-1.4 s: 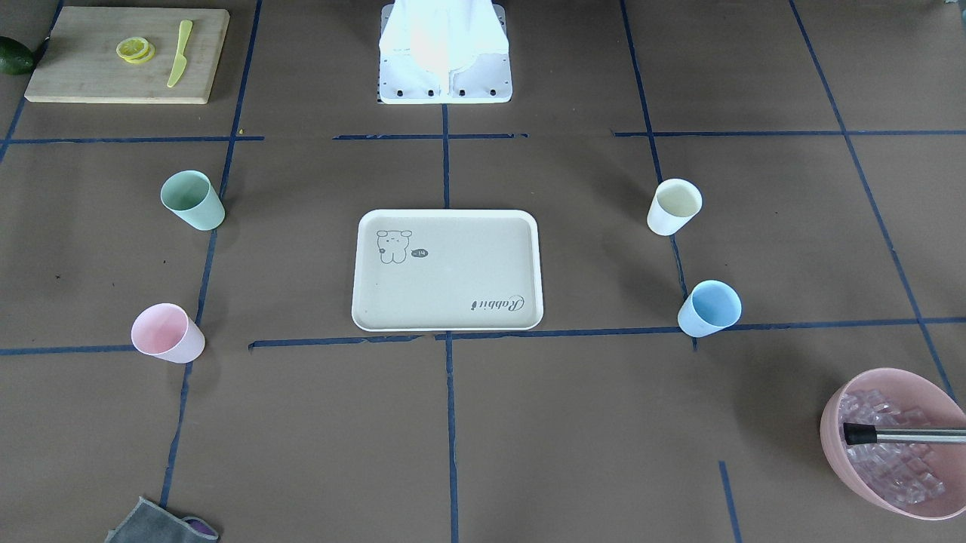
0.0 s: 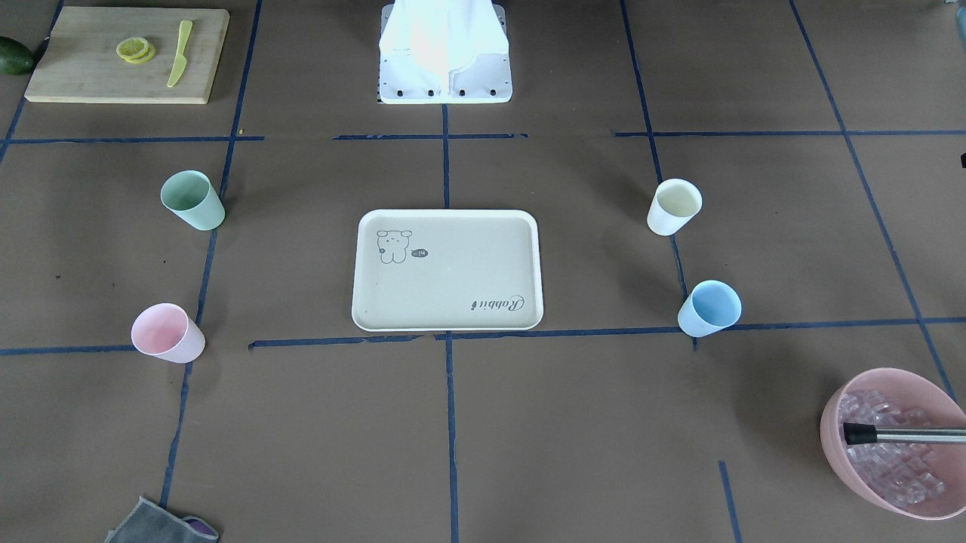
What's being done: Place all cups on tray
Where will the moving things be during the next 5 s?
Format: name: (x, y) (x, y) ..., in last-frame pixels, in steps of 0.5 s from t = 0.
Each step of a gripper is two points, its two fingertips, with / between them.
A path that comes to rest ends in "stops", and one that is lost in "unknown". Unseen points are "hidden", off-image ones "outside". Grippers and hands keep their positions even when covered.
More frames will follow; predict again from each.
pink cup: (168, 333) (168, 333) (168, 333) (168, 333) (168, 333) (235, 322) (306, 311) (373, 300) stops
robot's left gripper: outside outside/(964, 164) outside/(963, 164) outside/(963, 164) outside/(962, 164) outside/(961, 164) outside/(959, 164) outside/(959, 164) outside/(959, 164) outside/(964, 183) outside/(904, 206)
robot's right gripper: outside (55, 277)/outside (156, 333)/(94, 348) (165, 338)/(109, 352) (164, 338)/(125, 347) (180, 339)/(178, 339) (291, 319)/(289, 319) (353, 300)/(351, 300) (372, 292)/(346, 291) (337, 288)/(278, 287) (174, 303)/(108, 316)

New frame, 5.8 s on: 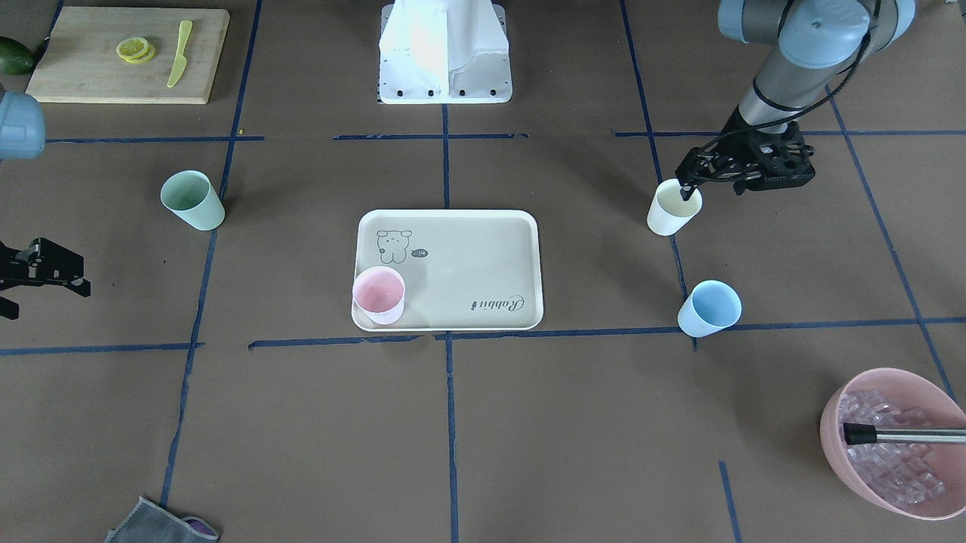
cream cup: (673, 207) (673, 207) (673, 207) (635, 206) (580, 206) (531, 209) (501, 216) stops
robot's left gripper: (734, 194)/(685, 198) (708, 187)/(663, 194) (703, 192)/(667, 200) (679, 198)/(672, 200) (623, 203)/(621, 203) (537, 198)/(535, 198) (517, 203)/(514, 205) (565, 181)/(526, 195) (627, 166)/(577, 178) stops
robot's right gripper: (86, 291)/(20, 312) (86, 292)/(19, 312) (87, 292)/(20, 312) (87, 292)/(20, 312) (86, 291)/(20, 312) (86, 291)/(19, 311) (86, 290)/(19, 310) (93, 263)/(26, 276) (139, 206)/(77, 211) (168, 182)/(111, 189) (186, 184)/(134, 193)

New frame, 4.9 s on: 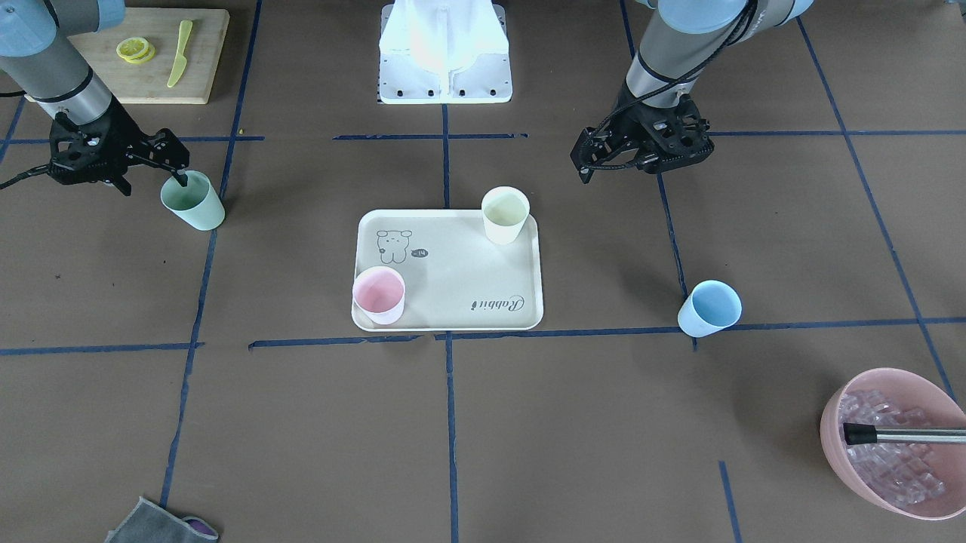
green cup: (192, 199) (216, 197) (241, 194) (289, 199) (347, 207) (383, 213) stops
robot's left gripper: (634, 167)/(583, 178) (634, 167)/(583, 179) (634, 167)/(584, 179) (634, 168)/(584, 180) (633, 169)/(583, 181) (633, 168)/(582, 179) (637, 169)/(586, 180) (705, 193)/(650, 201) (791, 248)/(735, 257) (791, 285)/(740, 295) (768, 295)/(721, 304)
robot's right gripper: (185, 183)/(131, 192) (188, 194)/(162, 199) (204, 199)/(202, 199) (304, 197)/(303, 197) (365, 209)/(363, 209) (370, 213)/(361, 212) (375, 220)/(328, 218) (283, 246)/(222, 251) (171, 252)/(106, 265) (153, 251)/(88, 266) (153, 251)/(88, 266)

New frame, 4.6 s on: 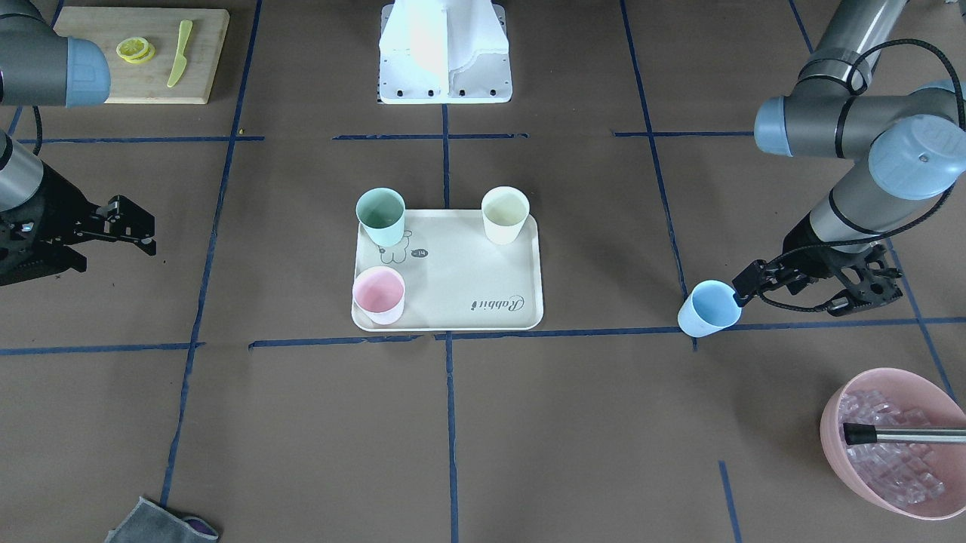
blue cup: (709, 308) (707, 308) (704, 308) (676, 305) (612, 298) (547, 290) (515, 287) stops
robot's left gripper: (787, 292)/(738, 302) (763, 293)/(715, 303) (742, 296)/(710, 305) (709, 305)/(707, 306) (613, 289)/(612, 290) (533, 278)/(531, 279) (545, 264)/(513, 282) (655, 230)/(600, 245) (866, 235)/(798, 233) outside/(952, 201) outside/(963, 182)
robot's right gripper: (153, 251)/(88, 266) (153, 251)/(88, 266) (153, 251)/(88, 266) (153, 250)/(88, 265) (154, 250)/(88, 265) (153, 250)/(88, 265) (155, 250)/(90, 265) (162, 251)/(98, 264) (78, 257)/(8, 274) outside outside

